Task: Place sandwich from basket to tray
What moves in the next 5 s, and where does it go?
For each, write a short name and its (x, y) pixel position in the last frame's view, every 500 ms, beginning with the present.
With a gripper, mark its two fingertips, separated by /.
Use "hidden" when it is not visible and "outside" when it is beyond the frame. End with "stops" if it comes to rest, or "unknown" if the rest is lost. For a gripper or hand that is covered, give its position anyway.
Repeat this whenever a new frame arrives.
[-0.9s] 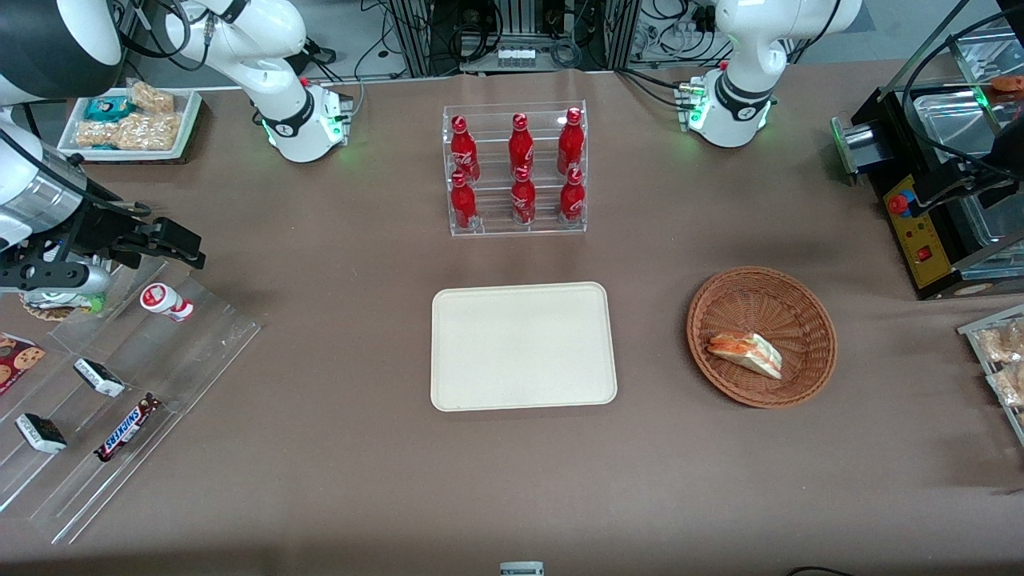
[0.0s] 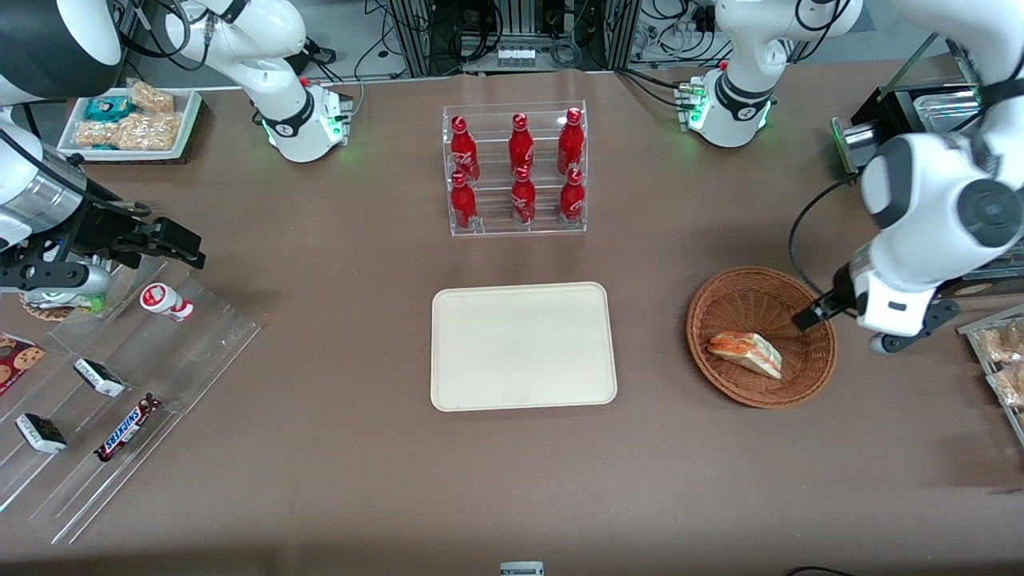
wrapped triangular sandwich: (746, 354) (746, 354) (746, 354) (748, 355) (696, 335) (600, 332) (544, 343) (532, 343) stops
right gripper: (795, 318)/(803, 330) (774, 359)/(787, 369) (755, 363)/(769, 370) (755, 363)/(768, 362) (696, 340)/(711, 335) (592, 327)/(612, 324) (532, 332)/(556, 332) (591, 338)/(615, 339) (698, 344)/(722, 345) (789, 293)/(804, 286) (862, 224)/(866, 205)

